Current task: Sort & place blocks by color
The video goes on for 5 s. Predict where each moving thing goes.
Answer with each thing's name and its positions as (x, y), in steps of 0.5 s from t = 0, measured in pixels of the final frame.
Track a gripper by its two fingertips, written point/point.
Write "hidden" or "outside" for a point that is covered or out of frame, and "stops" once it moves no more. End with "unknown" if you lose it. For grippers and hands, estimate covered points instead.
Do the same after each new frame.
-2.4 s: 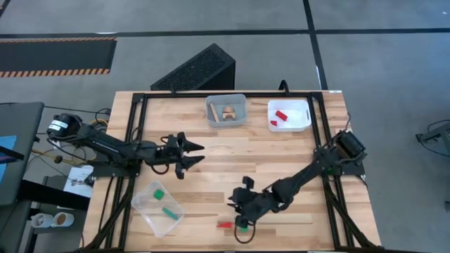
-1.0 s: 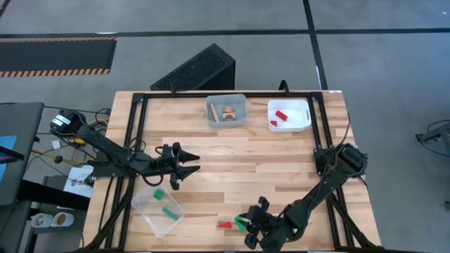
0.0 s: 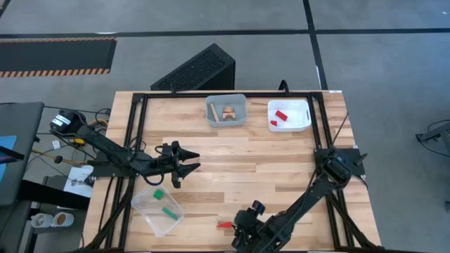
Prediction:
green block: hidden (240, 222) (240, 222) (240, 221) (241, 219) (244, 218) (243, 218) (244, 217) (244, 217) (249, 216) (248, 218)
robot's left gripper: (200, 155)/(201, 164) (200, 156)/(201, 164) (200, 156)/(201, 164) (200, 155)/(201, 163) (199, 154)/(201, 162) (199, 154)/(201, 162) (199, 154)/(201, 162) (199, 154)/(201, 162) (199, 154)/(201, 162) (199, 155)/(201, 163) (203, 165)/(203, 174)
robot's right gripper: (233, 224)/(239, 213) (237, 221)/(245, 210) (239, 222)/(247, 211) (239, 223)/(247, 213) (240, 221)/(248, 211) (243, 221)/(251, 211) (240, 222)/(248, 211) (236, 218)/(244, 208) (239, 216)/(246, 208) (245, 216)/(249, 211) (245, 216)/(248, 211)

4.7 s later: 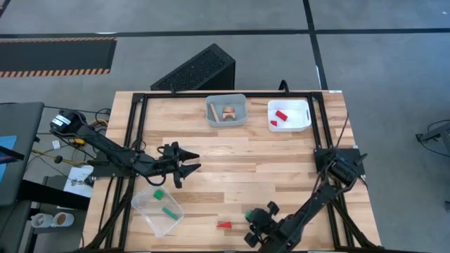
green block: (252, 216) (246, 219) (226, 225) (217, 238) (227, 209) (226, 186) (224, 183) (221, 181) (222, 180) (205, 186) (176, 205)
robot's left gripper: (200, 156)/(201, 164) (207, 166)/(206, 176) (223, 183)/(220, 194) (224, 182)/(221, 193) (224, 183)/(222, 194) (228, 180)/(225, 197) (229, 176)/(227, 194) (229, 176)/(227, 191) (229, 180)/(228, 185) (217, 180)/(218, 184) (170, 212)/(170, 217)
robot's right gripper: (246, 216)/(250, 212) (240, 219)/(243, 213) (221, 230)/(222, 222) (214, 244)/(213, 236) (230, 211)/(230, 204) (225, 191)/(226, 183) (222, 187)/(223, 179) (219, 186)/(220, 177) (219, 190)/(221, 176) (245, 203)/(247, 184) (245, 207)/(248, 189)

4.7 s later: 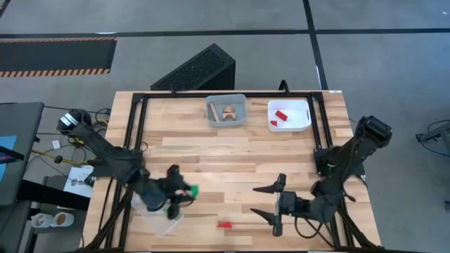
green block: (193, 190) (165, 214) (167, 217) stops
red wedge block: (225, 225) (225, 225) (225, 225) (225, 225) (225, 225) (225, 225) (225, 225) (225, 225) (225, 225) (227, 221) (231, 214)
robot's left gripper: (198, 189)/(198, 194) (163, 213)/(163, 219) (164, 201)/(166, 211) (173, 184)/(177, 195) (194, 204)/(194, 209) (201, 213)/(201, 214) (195, 204)/(195, 204) (197, 201)/(197, 202) stops
robot's right gripper: (250, 208)/(253, 188) (241, 208)/(244, 190) (232, 212)/(233, 194) (225, 227)/(224, 210) (219, 229)/(218, 213) (223, 235)/(221, 218) (228, 233)/(227, 217) (228, 232)/(227, 216) (227, 231)/(226, 215) (224, 231)/(223, 218) (236, 193)/(237, 188)

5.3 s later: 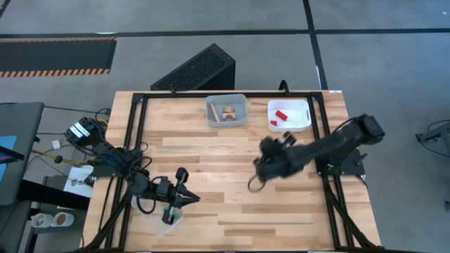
robot's left gripper: (200, 199)/(200, 200) (201, 198)/(201, 198) (203, 194)/(202, 195) (206, 189)/(206, 190) (208, 181)/(208, 182) (196, 157)/(196, 157) (186, 136)/(186, 136) (173, 135)/(173, 135) (175, 143)/(175, 143) (178, 147)/(178, 147) (178, 147)/(178, 147)
robot's right gripper: (264, 144)/(267, 140) (275, 120)/(278, 118) (283, 118)/(289, 116) (273, 128)/(279, 122) (268, 156)/(268, 150) (277, 169)/(277, 166) (293, 151)/(293, 151) (293, 154)/(293, 154) (285, 161)/(285, 160) stops

